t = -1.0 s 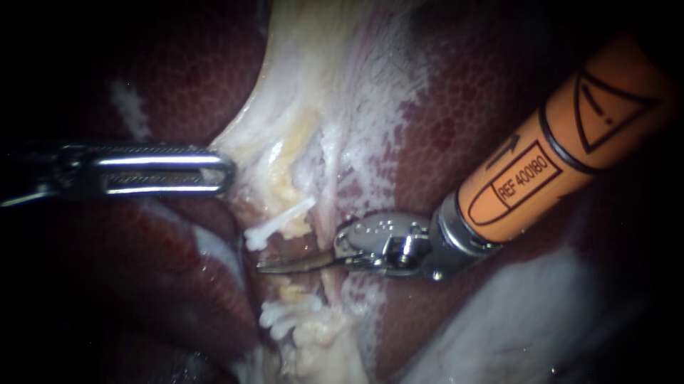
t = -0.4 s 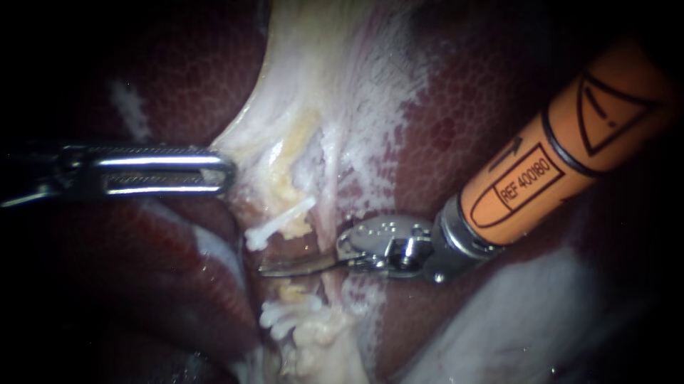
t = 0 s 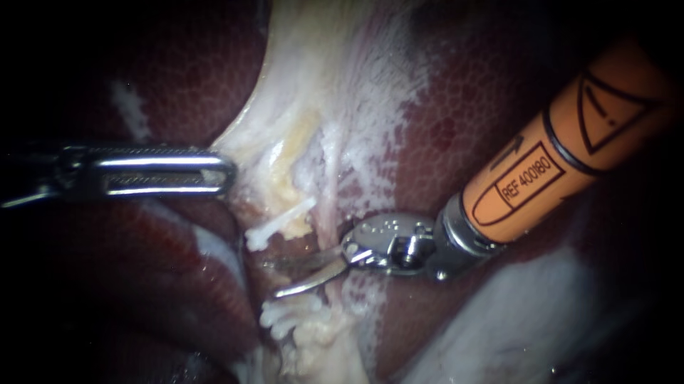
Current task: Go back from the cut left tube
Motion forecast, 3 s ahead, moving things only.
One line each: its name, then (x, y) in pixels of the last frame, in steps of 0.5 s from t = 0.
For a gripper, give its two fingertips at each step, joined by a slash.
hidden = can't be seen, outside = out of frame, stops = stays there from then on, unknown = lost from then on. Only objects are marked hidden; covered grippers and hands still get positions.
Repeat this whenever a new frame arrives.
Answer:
left gripper: (232, 164)/(230, 182) (233, 164)/(231, 182) (234, 163)/(232, 181) (235, 162)/(233, 180) (237, 162)/(235, 180) (242, 161)/(239, 179) (253, 160)/(250, 177)
right gripper: (260, 263)/(273, 297) (269, 261)/(281, 298) (326, 251)/(343, 287) (386, 195)/(403, 252) (401, 185)/(418, 247) (404, 180)/(421, 246) (407, 176)/(425, 242)

